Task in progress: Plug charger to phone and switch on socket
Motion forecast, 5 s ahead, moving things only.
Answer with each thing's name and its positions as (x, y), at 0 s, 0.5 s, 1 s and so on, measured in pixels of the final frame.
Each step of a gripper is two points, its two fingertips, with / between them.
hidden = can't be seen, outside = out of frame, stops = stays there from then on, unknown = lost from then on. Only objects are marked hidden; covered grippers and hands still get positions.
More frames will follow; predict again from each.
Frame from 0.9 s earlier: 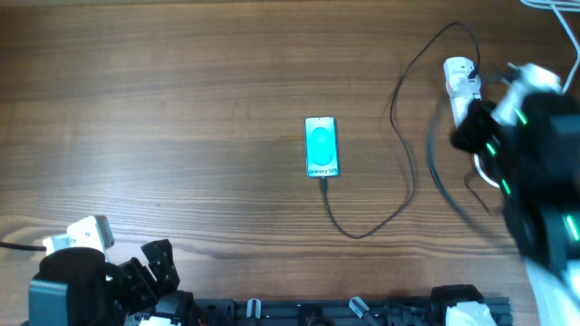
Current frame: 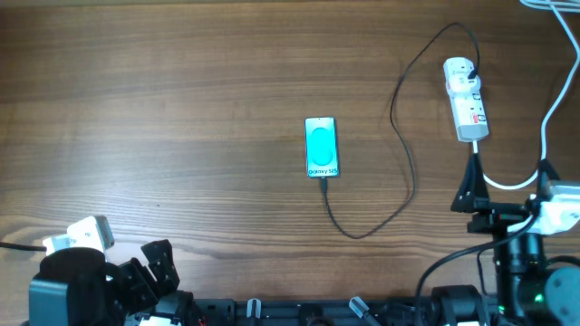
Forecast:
robot's left gripper: (113, 268)/(169, 244) (113, 268)/(169, 244) (113, 268)/(169, 244) (113, 268)/(169, 244) (113, 248)/(168, 226) (126, 197)/(168, 180) (148, 176)/(194, 170) stops
robot's right gripper: (474, 154)/(542, 159) (439, 157)/(494, 157) (436, 164)/(486, 167) stops

